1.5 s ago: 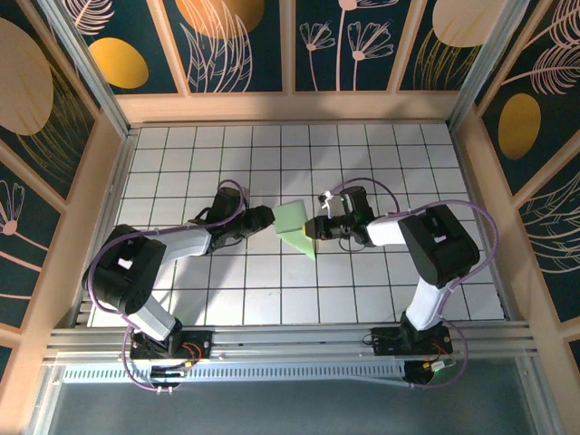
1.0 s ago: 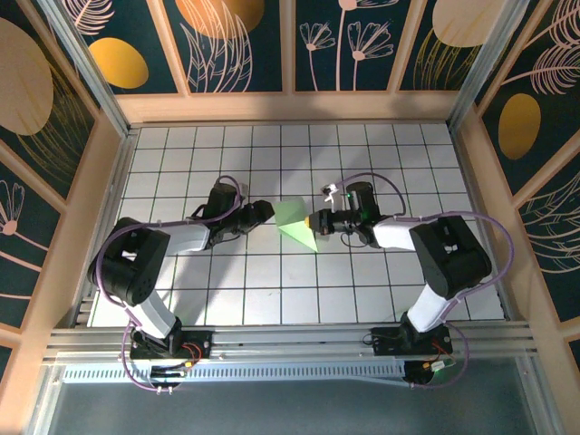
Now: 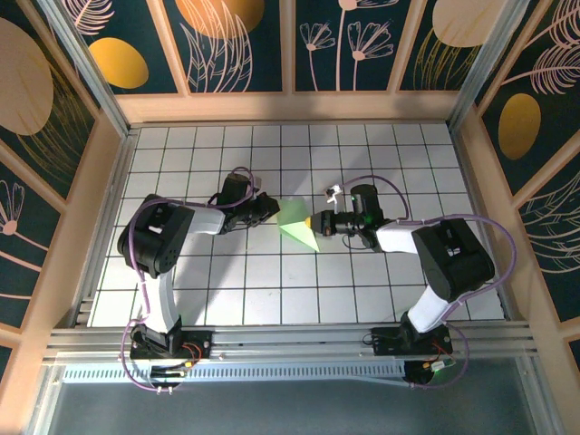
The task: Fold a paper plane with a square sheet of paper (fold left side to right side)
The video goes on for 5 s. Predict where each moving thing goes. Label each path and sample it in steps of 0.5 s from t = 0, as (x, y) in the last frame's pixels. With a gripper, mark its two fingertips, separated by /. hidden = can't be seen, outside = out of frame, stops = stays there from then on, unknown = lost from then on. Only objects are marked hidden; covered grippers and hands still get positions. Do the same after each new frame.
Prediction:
green folded paper: (295, 221) (294, 222) (294, 222) (293, 223) (293, 223) (291, 225) (288, 230) (283, 234) stops
robot's left gripper: (278, 209)/(279, 208) (278, 206)/(278, 206) (279, 209)/(279, 209) (280, 207)/(280, 207) (279, 207)/(280, 207) (270, 201)/(277, 196) (247, 206)/(256, 199) (252, 231)/(261, 226) (266, 238)/(274, 233) (270, 242)/(278, 236) (273, 240)/(281, 235)
robot's right gripper: (307, 222)/(307, 222) (312, 213)/(322, 212) (289, 246)/(306, 239) (291, 246)/(306, 239) (298, 243)/(304, 240) (302, 240)/(302, 240) (301, 245)/(301, 245) (296, 247)/(297, 247) (293, 250)/(294, 250) stops

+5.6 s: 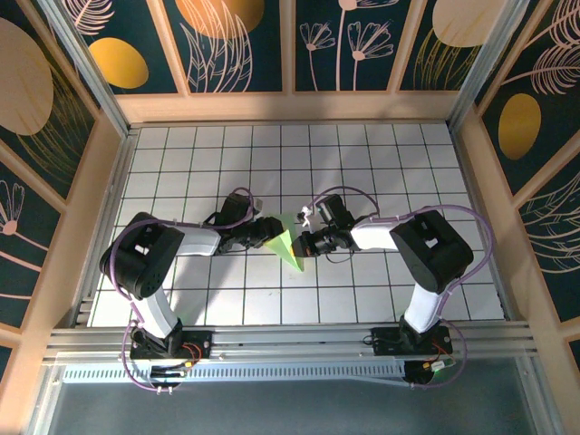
robot's left gripper: (275, 236)/(283, 231) (274, 236)/(283, 231) (274, 236)/(283, 231) (274, 236)/(283, 231) (274, 236)/(283, 231) (274, 236)/(283, 231) (274, 236)/(283, 231) (274, 236)/(284, 230) (276, 226)/(280, 225) (286, 229)/(286, 229) (285, 231)/(285, 231)
robot's right gripper: (291, 253)/(292, 253) (290, 251)/(294, 251) (292, 241)/(298, 241) (287, 240)/(292, 240) (292, 241)/(292, 241) stops

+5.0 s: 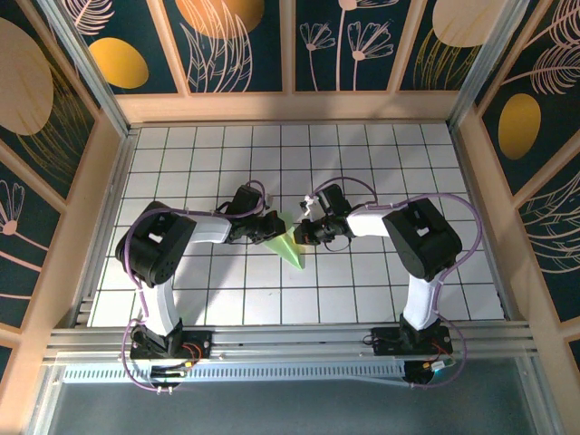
robot's right gripper: (294, 241)/(294, 241) (294, 241)/(294, 241) (293, 240)/(294, 240) (293, 233)/(300, 233) (293, 255)/(293, 255) (290, 259)/(290, 259) (292, 265)/(292, 265) (292, 266)/(292, 266) (293, 266)/(293, 266) (294, 268)/(294, 268) (291, 259)/(291, 259)

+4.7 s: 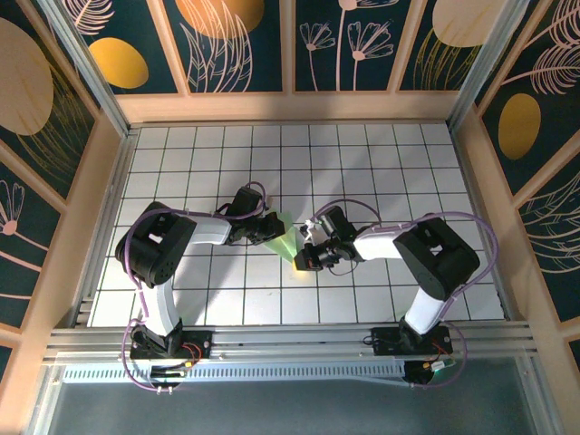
robot's right gripper: (294, 268)/(294, 268) (289, 255)/(289, 255) (290, 257)/(290, 257) (292, 259)/(292, 259) (295, 261)/(295, 261) (296, 262)/(297, 262) (298, 261)/(298, 261) (297, 263)/(298, 263) (298, 265)/(298, 265) stops

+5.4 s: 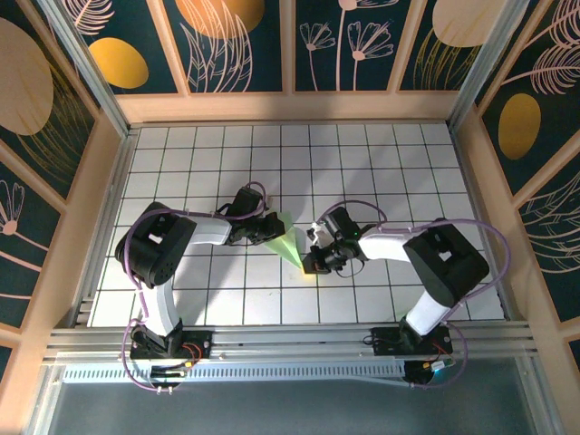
robot's left gripper: (283, 232)/(283, 232) (283, 231)/(283, 231) (283, 231)/(283, 231) (283, 231)/(283, 231) (283, 231)/(283, 231) (283, 231)/(283, 231) (283, 231)/(283, 231) (277, 217)/(277, 216) (288, 238)/(288, 238) stops
robot's right gripper: (303, 272)/(303, 272) (293, 254)/(293, 254) (296, 251)/(296, 251) (297, 252)/(297, 252) (292, 248)/(292, 248) (294, 251)/(295, 251) stops

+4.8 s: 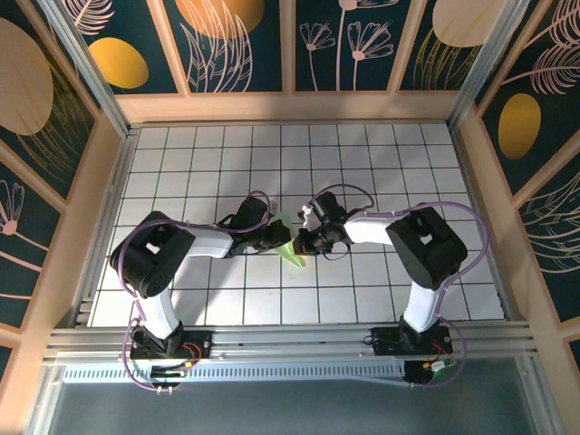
robot's left gripper: (290, 237)/(290, 237) (289, 238)/(289, 238) (287, 236)/(288, 236) (278, 222)/(279, 222) (276, 211)/(277, 211) (261, 196)/(261, 196) (266, 210)/(267, 209) (290, 224)/(290, 224) stops

